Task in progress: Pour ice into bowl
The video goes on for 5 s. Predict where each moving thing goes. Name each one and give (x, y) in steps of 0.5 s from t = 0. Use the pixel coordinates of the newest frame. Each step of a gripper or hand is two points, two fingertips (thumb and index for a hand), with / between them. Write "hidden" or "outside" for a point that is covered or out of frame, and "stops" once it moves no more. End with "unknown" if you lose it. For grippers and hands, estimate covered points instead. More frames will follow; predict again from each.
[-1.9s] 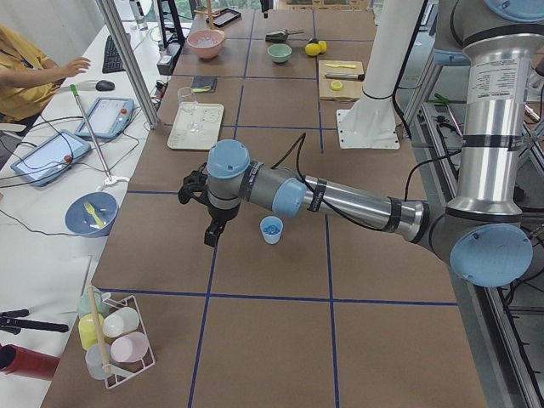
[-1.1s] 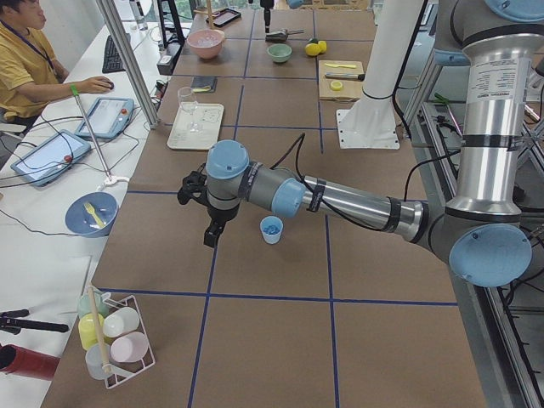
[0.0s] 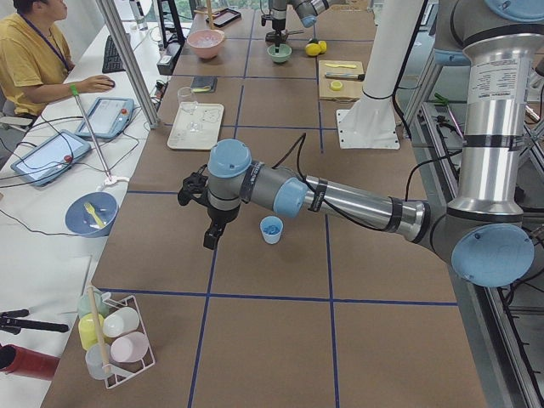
green bowl: (280, 53) (279, 51) (278, 50) (277, 50) (278, 59) (278, 68) (280, 81) (283, 105) (281, 119) (277, 131) (275, 137)
robot's left gripper: (213, 246)/(227, 220) (212, 244)/(226, 219) (215, 242)/(229, 217) (216, 229)/(233, 207) (214, 211)/(234, 193) (212, 202)/(234, 185) stops
robot's right gripper: (277, 56)/(278, 50) (278, 57)/(278, 55) (279, 54)/(279, 53) (276, 51)/(277, 51) (277, 54)/(277, 53) (279, 65)/(279, 65) (281, 85)/(282, 85) (286, 107)/(287, 107) (281, 127)/(281, 126) (278, 136)/(279, 135) (278, 138)/(279, 137)

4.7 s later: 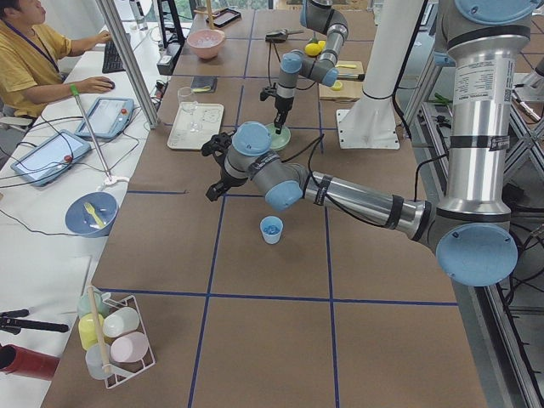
hand on the left: (105, 81)/(115, 84) (105, 81)/(115, 84) (105, 81)/(115, 84) (105, 81)/(115, 84) (105, 81)/(114, 84) (58, 52)/(60, 48) (10, 25)/(5, 15) (10, 31)/(4, 23) (17, 34)/(11, 26) (21, 36)/(15, 27) outside
hand on the right: (108, 41)/(115, 36) (106, 46)/(115, 43) (105, 50)/(115, 49) (100, 56)/(111, 57) (73, 67)/(80, 68) outside outside outside outside outside outside
robot's left gripper: (215, 198)/(237, 183) (214, 198)/(236, 183) (216, 201)/(237, 185) (228, 210)/(246, 192) (255, 226)/(268, 205) (266, 226)/(275, 204) (274, 236)/(282, 213) (281, 236)/(286, 214) (281, 238)/(286, 217) (280, 236)/(284, 216) (274, 240)/(277, 219)
robot's right gripper: (278, 137)/(279, 136) (278, 139)/(280, 136) (274, 136)/(281, 129) (265, 109)/(274, 104) (270, 78)/(276, 73) (271, 70)/(276, 64) stops

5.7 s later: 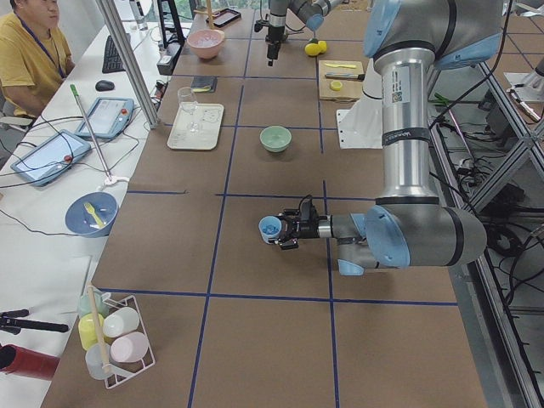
light blue cup: (270, 229) (268, 229) (266, 229) (265, 208) (265, 182) (264, 151) (265, 138) (267, 132) (270, 133) (272, 129) (274, 125)
robot's left gripper: (268, 240)/(271, 219) (262, 242)/(265, 222) (259, 240)/(261, 223) (257, 227)/(261, 213) (255, 179)/(262, 171) (254, 148)/(261, 148) (254, 138)/(260, 144) (257, 127)/(261, 139) (262, 124)/(264, 139) (267, 118)/(268, 134) (267, 116)/(268, 132)

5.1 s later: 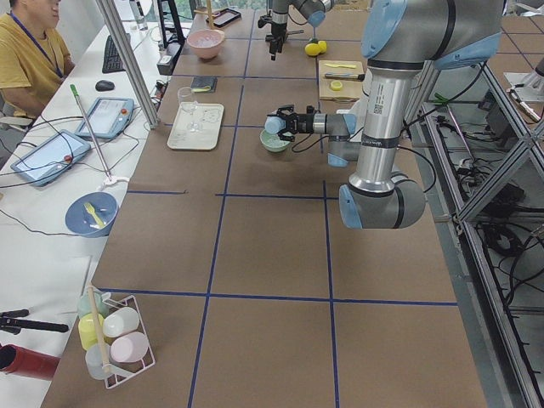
light blue cup: (275, 124) (273, 129) (268, 135) (262, 144) (260, 162) (259, 179) (256, 195) (256, 210) (258, 221) (262, 226) (265, 227)
robot's left gripper: (267, 116)/(268, 131) (266, 120)/(268, 134) (262, 125)/(265, 138) (252, 137)/(258, 148) (249, 160)/(257, 164) (249, 184)/(257, 179) (248, 206)/(252, 194) (248, 223)/(250, 209) (250, 234)/(251, 220) (255, 237)/(256, 222) (258, 238)/(259, 223)

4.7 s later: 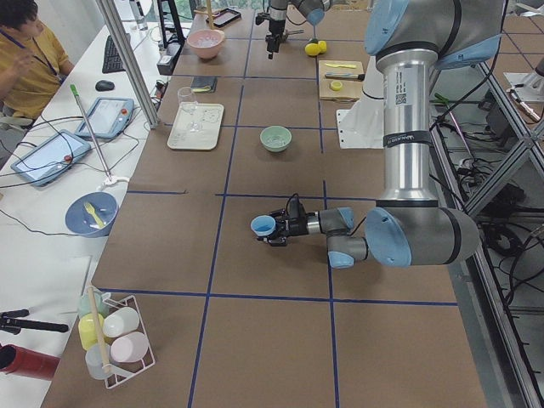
green bowl: (275, 139) (275, 139) (275, 139) (275, 139) (275, 139) (275, 139) (275, 139) (275, 139) (275, 139) (273, 114) (273, 89)
hand on the left: (26, 51)/(35, 55) (17, 48)/(21, 45) (9, 47)/(9, 40) (29, 62)/(32, 61) (50, 75)/(57, 81) outside outside outside outside outside outside
robot's left gripper: (257, 238)/(258, 223) (259, 238)/(261, 221) (270, 240)/(275, 221) (286, 247)/(297, 231) (285, 254)/(302, 241) (267, 271)/(287, 260) (241, 272)/(261, 257) (218, 264)/(238, 247) (206, 260)/(225, 241) (218, 252)/(230, 229) (215, 240)/(223, 216)
robot's right gripper: (271, 63)/(276, 57) (271, 63)/(276, 57) (270, 63)/(275, 57) (269, 66)/(275, 62) (271, 83)/(279, 79) (271, 109)/(280, 104) (275, 127)/(283, 120) (277, 134)/(284, 127) (280, 137)/(283, 134) (280, 121)/(281, 121) (279, 88)/(279, 88)

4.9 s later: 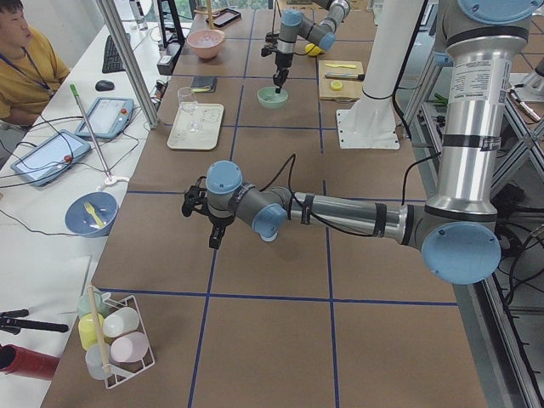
green bowl: (272, 97) (276, 74) (279, 59) stops
robot's left gripper: (217, 244)/(225, 219) (212, 236)/(220, 212) (209, 240)/(220, 215) (209, 240)/(220, 215) (209, 240)/(220, 215) (209, 243)/(220, 218) (204, 262)/(216, 236) (209, 277)/(220, 249) (220, 278)/(230, 250) (229, 277)/(238, 249) (235, 276)/(243, 248)
robot's right gripper: (278, 97)/(278, 96) (278, 68)/(279, 67) (281, 59)/(281, 59) (283, 59)/(283, 59) (283, 59)/(283, 58) (276, 45)/(279, 41) (274, 26)/(276, 21) (271, 10)/(271, 4) stops

